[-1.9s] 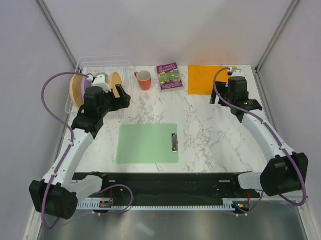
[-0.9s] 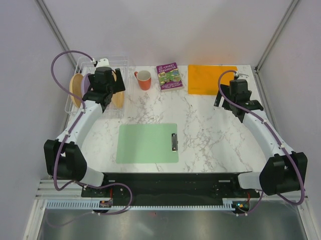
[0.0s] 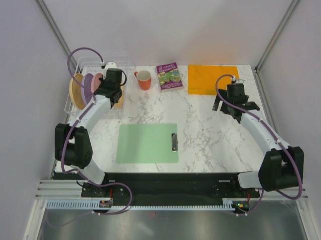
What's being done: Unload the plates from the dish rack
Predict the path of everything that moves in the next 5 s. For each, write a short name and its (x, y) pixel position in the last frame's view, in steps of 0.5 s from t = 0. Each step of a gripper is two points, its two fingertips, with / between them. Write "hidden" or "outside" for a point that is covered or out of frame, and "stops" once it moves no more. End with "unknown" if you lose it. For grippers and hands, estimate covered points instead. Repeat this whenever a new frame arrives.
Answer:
yellow plate: (116, 90) (121, 79) (132, 78) (163, 102) (169, 105) (176, 104) (199, 112) (205, 120) stops
pink plate: (98, 91) (105, 91) (105, 91) (105, 91) (105, 91) (105, 91) (105, 91) (105, 91) hidden hidden hidden
clear wire dish rack: (98, 86) (105, 87) stops
robot's left gripper: (107, 90)/(107, 90) (111, 78)/(111, 78) (117, 78)/(117, 78) (147, 101)/(147, 101) (153, 105)/(153, 105) (153, 105)/(154, 105) (131, 103)/(146, 101) (112, 98)/(129, 96) (98, 96)/(116, 94) (96, 91)/(111, 90) (99, 90)/(101, 90)
robot's right gripper: (217, 107)/(234, 111) (217, 110)/(233, 114) (210, 105)/(225, 109) (182, 102)/(194, 103) (181, 104)/(191, 106) (185, 107)/(186, 107) (218, 112)/(219, 113) (216, 122)/(220, 124) (226, 121)/(239, 128) (229, 117)/(244, 124) (229, 118)/(243, 125)

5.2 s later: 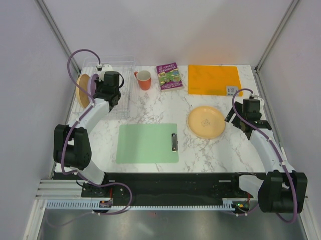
pink plate: hidden hidden (99, 76) (138, 82) (159, 93) (169, 103) (179, 104) (200, 105) (207, 116) (206, 121) (205, 122)
robot's left gripper: (98, 91)/(98, 91) (94, 88)/(94, 88) (89, 77)/(89, 77) (119, 79)/(119, 79) (144, 101)/(144, 101) (150, 103)/(150, 103) (151, 104)/(155, 104) (126, 102)/(143, 101) (108, 97)/(127, 95) (103, 96)/(123, 95) (96, 91)/(115, 90)
robot's right gripper: (228, 118)/(243, 125) (227, 118)/(242, 126) (227, 118)/(241, 125) (216, 104)/(229, 109) (194, 103)/(206, 106) (184, 106)/(195, 107) (190, 109)/(190, 109) (224, 109)/(224, 109) (223, 124)/(223, 124) (219, 126)/(221, 128) (221, 119)/(231, 125)

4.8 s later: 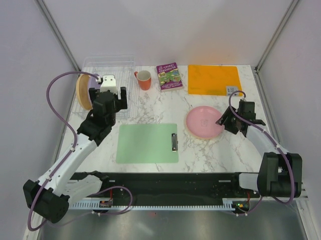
purple plate: (96, 91) hidden hidden (96, 91) hidden (91, 78) (127, 76) (161, 94) (169, 99) (176, 105) (206, 103)
robot's left gripper: (101, 96)/(121, 95) (81, 84)/(99, 82) (85, 90)/(99, 90) (88, 92)/(88, 92) (85, 89)/(85, 89) (77, 80)/(77, 80) (108, 75)/(108, 75) (144, 94)/(144, 94) (152, 99)/(152, 99) (155, 103)/(159, 103) (119, 97)/(137, 97)
robot's right gripper: (217, 122)/(225, 128) (227, 113)/(238, 119) (224, 115)/(235, 121) (220, 118)/(231, 124) (218, 119)/(229, 125) (219, 119)/(230, 125) (218, 110)/(230, 115) (202, 104)/(213, 107) (190, 104)/(201, 107) (191, 107)/(191, 107) (221, 108)/(221, 108)

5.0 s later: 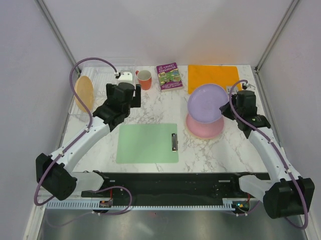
purple plate: (208, 103) (206, 118) (205, 122) stops
yellow plate: (84, 94) (84, 94) (84, 94) (84, 94) (84, 94) (84, 94) (86, 94) (87, 92) (86, 90) (82, 81) (99, 80)
robot's left gripper: (116, 96)/(135, 97) (105, 93)/(125, 92) (99, 92)/(120, 91) (84, 92)/(103, 89) (73, 89)/(89, 86) (65, 92)/(79, 90) (74, 92)/(76, 92) (75, 93)/(75, 93) (74, 90)/(74, 90) (75, 79)/(75, 79) (79, 73)/(79, 73)
robot's right gripper: (222, 109)/(222, 109) (220, 123)/(221, 123) (212, 122)/(222, 128) (221, 111)/(235, 117) (222, 112)/(237, 118) (220, 114)/(234, 120) (217, 115)/(231, 120) (217, 115)/(230, 120) (217, 117)/(230, 122) (217, 118)/(230, 123) (219, 116)/(233, 121)

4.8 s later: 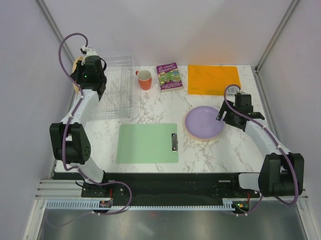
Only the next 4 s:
yellow plate: (80, 76) (127, 87) (162, 98) (174, 104) (199, 102) (206, 115) (204, 121) stops
robot's left gripper: (73, 76)/(73, 76) (112, 78)/(112, 78) (146, 102)/(146, 102) (159, 104)/(159, 104) (131, 102)/(148, 102) (116, 104)/(135, 104) (117, 105)/(135, 106) (124, 105)/(141, 106) (123, 103)/(141, 104)
robot's right gripper: (218, 118)/(231, 123) (218, 109)/(232, 114) (206, 102)/(217, 106) (188, 108)/(195, 109) (215, 105)/(215, 105) (222, 124)/(222, 124) (213, 122)/(226, 128) (224, 106)/(241, 112) (230, 104)/(249, 108)

